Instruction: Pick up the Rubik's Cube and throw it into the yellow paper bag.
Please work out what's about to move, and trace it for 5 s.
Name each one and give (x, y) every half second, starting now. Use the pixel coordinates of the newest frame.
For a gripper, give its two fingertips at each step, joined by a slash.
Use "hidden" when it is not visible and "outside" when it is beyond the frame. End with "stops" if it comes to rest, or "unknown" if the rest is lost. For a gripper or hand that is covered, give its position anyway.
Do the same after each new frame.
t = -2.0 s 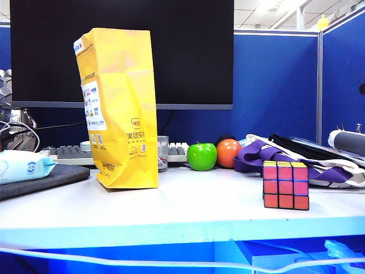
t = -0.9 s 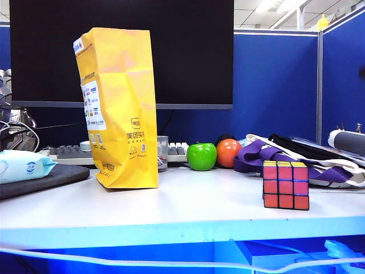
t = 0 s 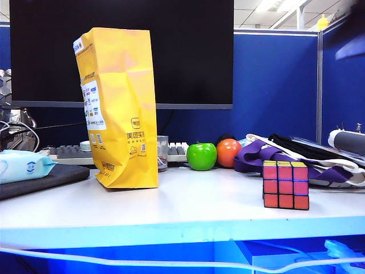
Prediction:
Rubik's Cube: (286, 185) (286, 185) (286, 185) (285, 185) (275, 185) (275, 185) (266, 180) (247, 137) (220, 27) hidden (124, 4)
robot's left gripper: (33, 0)/outside (57, 21)/(79, 6) (103, 51)/(125, 36) (115, 47)/(137, 30) (116, 46)/(138, 29) (113, 50)/(135, 34) (113, 50)/(135, 34) (111, 38)/(136, 26) outside outside outside
robot's right gripper: (319, 50)/(339, 57) (266, 104)/(309, 116) (269, 140)/(315, 148) (271, 149)/(321, 155) (249, 168)/(303, 178) (253, 179)/(305, 185) (254, 178)/(291, 182) (230, 140)/(260, 146) (211, 16)/(237, 29) outside outside/(131, 13)

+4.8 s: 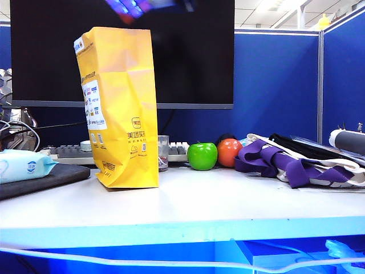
Rubik's Cube: (128, 2) (118, 9) hidden hidden hidden hidden hidden hidden hidden hidden hidden
yellow paper bag: (119, 107) (119, 107) (108, 107) (106, 108) (111, 108) stops
robot's left gripper: outside outside outside (35, 1)/outside outside outside outside outside outside outside outside
robot's right gripper: outside/(140, 9) outside/(129, 24) outside/(128, 21) outside/(142, 23) outside outside outside (361, 45)/(361, 45) outside outside outside

